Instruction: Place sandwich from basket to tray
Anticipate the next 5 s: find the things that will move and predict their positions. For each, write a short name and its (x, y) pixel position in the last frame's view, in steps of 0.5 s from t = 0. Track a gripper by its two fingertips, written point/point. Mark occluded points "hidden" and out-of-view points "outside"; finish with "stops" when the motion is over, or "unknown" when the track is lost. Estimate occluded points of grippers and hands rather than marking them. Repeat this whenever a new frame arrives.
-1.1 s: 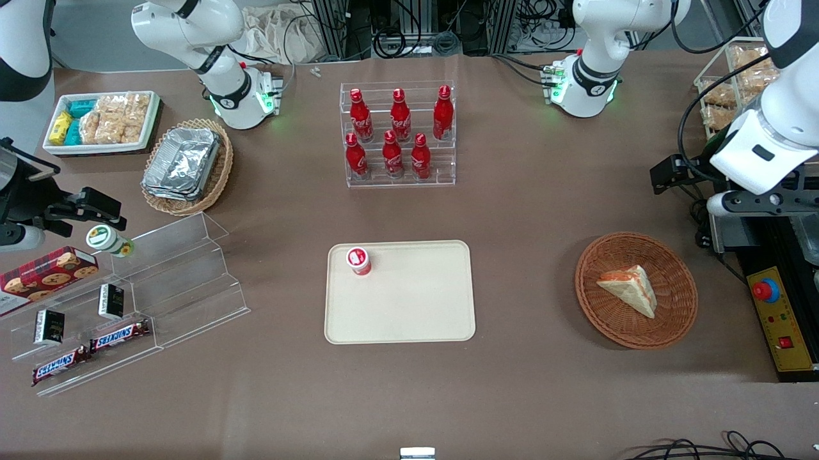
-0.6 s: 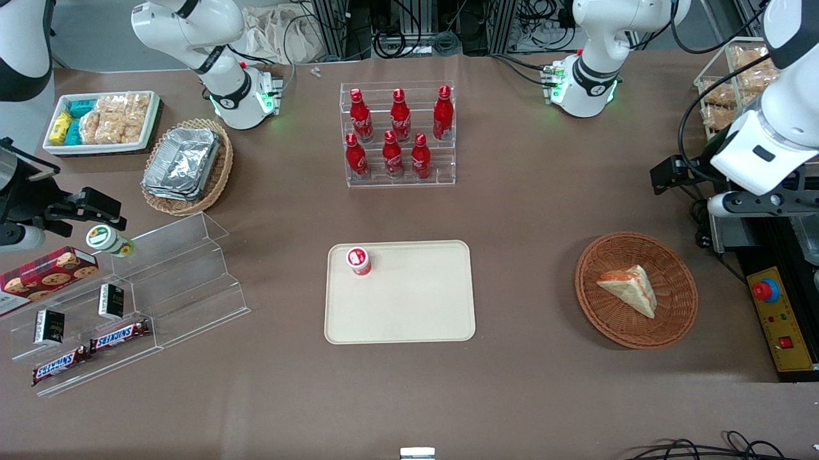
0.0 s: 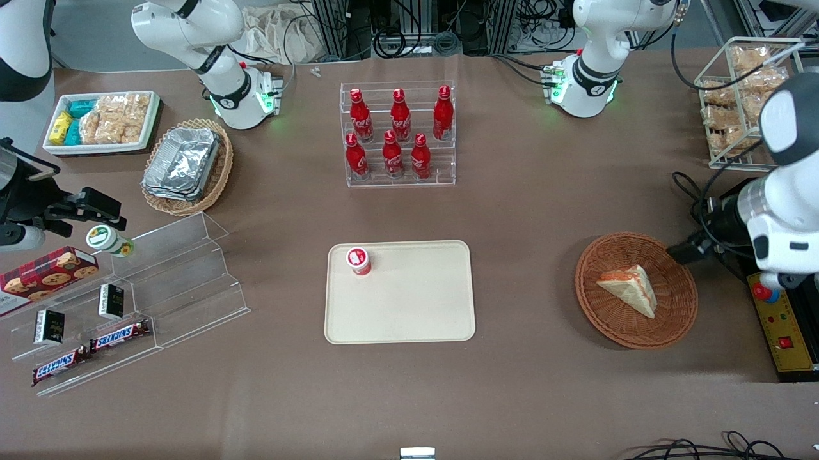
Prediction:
triangular sandwich: (630, 287) (630, 287) (630, 287) (640, 276) (602, 250) (530, 251) (474, 271) (459, 285) stops
gripper: (673, 257)/(705, 226) (641, 290)/(660, 259) (627, 294)/(644, 266) (637, 281)/(644, 270) (627, 232)/(635, 229) (509, 229)/(518, 230) (469, 253)/(477, 253) (454, 275)/(460, 274) (445, 284)/(473, 282) (490, 265)/(533, 260) (606, 226)/(655, 223)

